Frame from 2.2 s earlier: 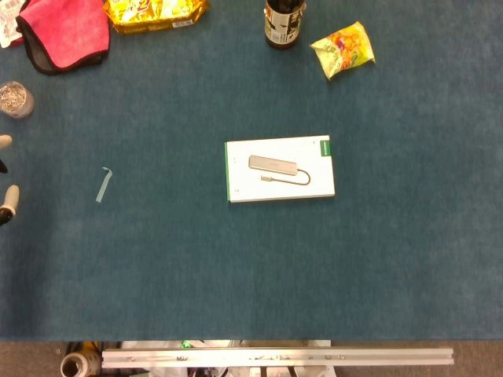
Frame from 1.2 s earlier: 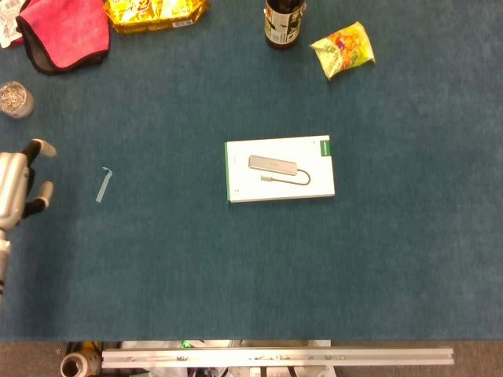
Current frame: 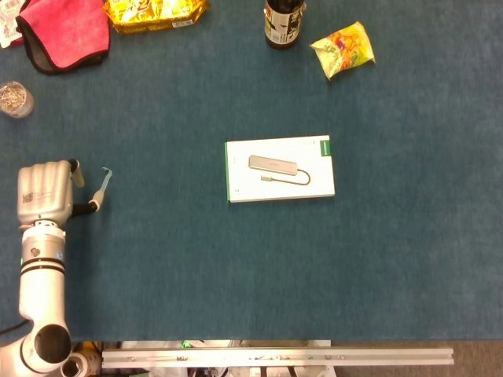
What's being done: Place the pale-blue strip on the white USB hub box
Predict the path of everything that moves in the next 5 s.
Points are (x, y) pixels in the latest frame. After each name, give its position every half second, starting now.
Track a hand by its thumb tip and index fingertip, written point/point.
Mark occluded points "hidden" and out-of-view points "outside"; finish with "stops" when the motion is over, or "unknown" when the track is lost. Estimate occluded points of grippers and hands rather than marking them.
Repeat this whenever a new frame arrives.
pale-blue paper strip: (105, 184) (105, 184) (105, 184) (105, 184) (105, 184) (105, 182) (104, 183) (116, 174) (169, 173) (229, 175) hidden
left robot hand: (101, 192)/(82, 185) (111, 191)/(92, 185) (112, 190)/(95, 184) (110, 191)/(97, 185) (109, 192)/(100, 187) (111, 187)/(101, 187) (104, 188)/(100, 187) (115, 178)/(112, 176) (168, 177)/(167, 172) (227, 177)/(229, 172) (241, 179)/(244, 175)

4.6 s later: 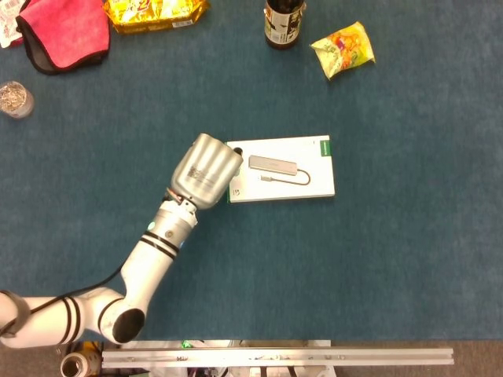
left robot hand: (232, 176)/(235, 170) (244, 180)/(247, 176) (253, 184)/(257, 181) (254, 187)/(257, 184) (256, 190)/(259, 187) (257, 188)/(260, 185) (257, 188)/(260, 185) (257, 188)/(260, 184) (259, 187)/(266, 171) (258, 189)/(268, 164) (254, 194)/(264, 168)

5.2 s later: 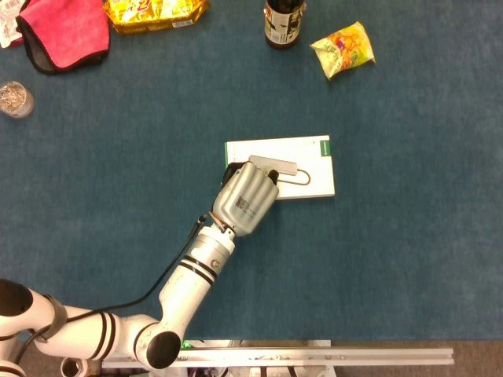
left robot hand: (252, 196)/(263, 169) (255, 201)/(265, 176) (257, 202)/(269, 180) (251, 191)/(259, 167) (219, 166)/(231, 135) (156, 143)/(169, 104) (93, 136)/(102, 98) (61, 141)/(69, 108) (65, 145)/(73, 112) stops
right robot hand: outside outside outside outside outside (424, 170)/(398, 131) (376, 165)/(346, 140) (308, 173)/(277, 161) (267, 195)/(241, 186) (265, 202)/(244, 193) (271, 197)/(250, 187)

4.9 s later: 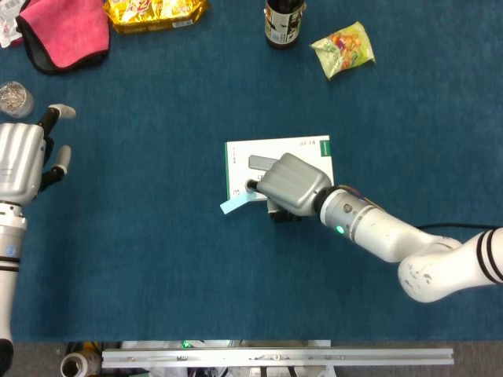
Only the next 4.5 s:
pale-blue paper strip: (239, 201) (254, 191) (256, 191) (252, 192) (245, 195) (243, 196) (239, 199) stops
right robot hand: (270, 198)/(249, 188) (275, 196)/(255, 185) (277, 200)/(255, 189) (275, 202)/(254, 191) (272, 201)/(251, 191) (270, 200)/(249, 189) (267, 204)/(247, 193) (273, 207)/(252, 195) (277, 205)/(255, 192) (280, 202)/(259, 189)

